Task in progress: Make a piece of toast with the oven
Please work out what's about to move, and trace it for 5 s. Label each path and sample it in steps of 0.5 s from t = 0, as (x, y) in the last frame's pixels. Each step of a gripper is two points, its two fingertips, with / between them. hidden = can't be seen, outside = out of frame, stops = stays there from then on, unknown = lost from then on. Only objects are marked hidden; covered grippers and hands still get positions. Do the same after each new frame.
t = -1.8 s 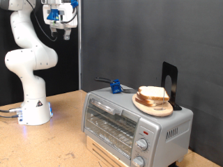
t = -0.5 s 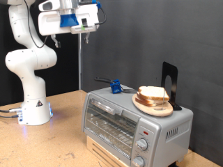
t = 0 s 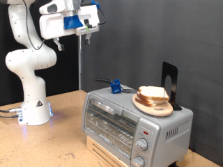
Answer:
glass toaster oven door: (110, 126) (110, 126) (110, 126) (110, 126) (110, 126) (110, 126) (109, 126) (105, 130) (102, 134) (99, 137) (93, 146)
gripper: (63, 50)/(85, 45) (70, 61)/(90, 54) (76, 73)/(95, 67) (78, 77)/(97, 71) (80, 83)/(98, 75) (80, 97)/(97, 89) (78, 107)/(95, 100) (67, 111)/(87, 104) (58, 119)/(79, 113) (54, 125)/(76, 120) (48, 132)/(72, 127)

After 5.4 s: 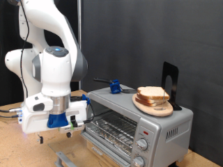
gripper: (43, 142)/(67, 137) (42, 144)/(66, 138) (57, 132)/(78, 120) (64, 104)/(82, 89) (59, 88)/(76, 73) (75, 74)/(88, 58) (88, 66)/(100, 55) (100, 50)/(101, 39) (101, 42)/(102, 36) (102, 42)/(103, 36) (101, 57)/(102, 51)

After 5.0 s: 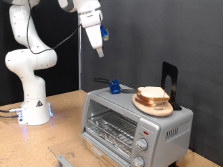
spatula with blue grip block: (115, 87) (115, 87) (115, 87) (115, 87) (115, 86) (115, 86) (115, 86) (114, 80) (112, 74) (110, 68) (92, 73)
gripper: (101, 57)/(102, 51) (105, 71)/(104, 65) (110, 83)/(108, 77) (113, 88)/(111, 81) (115, 88)/(113, 81) (115, 90)/(113, 82) (115, 88)/(114, 84) (119, 83)/(118, 78) (120, 77)/(121, 72) (105, 72)/(107, 67) (84, 76)/(90, 71)

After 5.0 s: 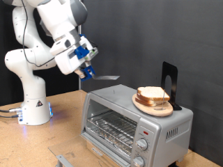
spatula with blue grip block: (92, 73) (83, 76) (86, 73) (89, 77) (94, 77) (102, 78) (108, 80) (111, 81) (115, 81) (119, 82) (126, 85)
gripper: (84, 76)/(90, 71) (74, 79)/(81, 74) (79, 76)/(85, 69) (82, 80)/(86, 74) (88, 78)/(92, 73) (97, 81)/(101, 76) (102, 83)/(105, 77) (105, 84)/(108, 78) (108, 84)/(111, 78) (112, 85)/(115, 78) (119, 87)/(122, 80)

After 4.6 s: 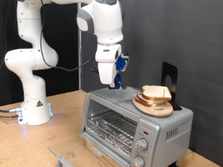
spatula with blue grip block: (120, 83) (128, 86) (134, 87) (138, 90) (140, 91) (137, 90) (137, 87) (136, 81) (132, 77) (128, 72) (124, 71)
slice of white bread: (156, 93) (157, 93) (158, 94) (158, 93) (158, 93) (156, 93) (156, 90) (155, 85) (151, 81) (148, 77) (145, 74)
gripper: (113, 85)/(116, 79) (120, 88)/(124, 81) (126, 90)/(129, 82) (131, 92)/(135, 85) (134, 94)/(137, 88) (130, 93)/(133, 86) (131, 91)/(134, 84) (130, 83)/(133, 76) (123, 75)/(126, 69) (119, 75)/(122, 68) (117, 74)/(120, 68)

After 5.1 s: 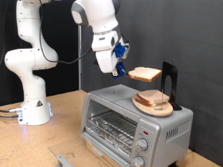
spatula with blue grip block: (124, 71) (110, 69) (94, 70) (86, 72) (79, 81) (70, 95) (66, 109) (68, 114) (70, 119) (75, 122) (87, 121)
slice of white bread: (145, 74) (131, 71) (114, 73) (106, 76) (99, 86) (91, 102) (87, 116) (89, 121) (91, 125) (96, 128) (106, 126)
gripper: (116, 74)/(119, 67) (103, 72)/(106, 66) (84, 73)/(89, 67) (77, 77)/(83, 70) (72, 81)/(77, 75) (59, 100)/(64, 94) (58, 116)/(64, 108) (57, 117)/(62, 110) (62, 122)/(65, 114) (68, 126)/(70, 118) (79, 126)/(79, 119)

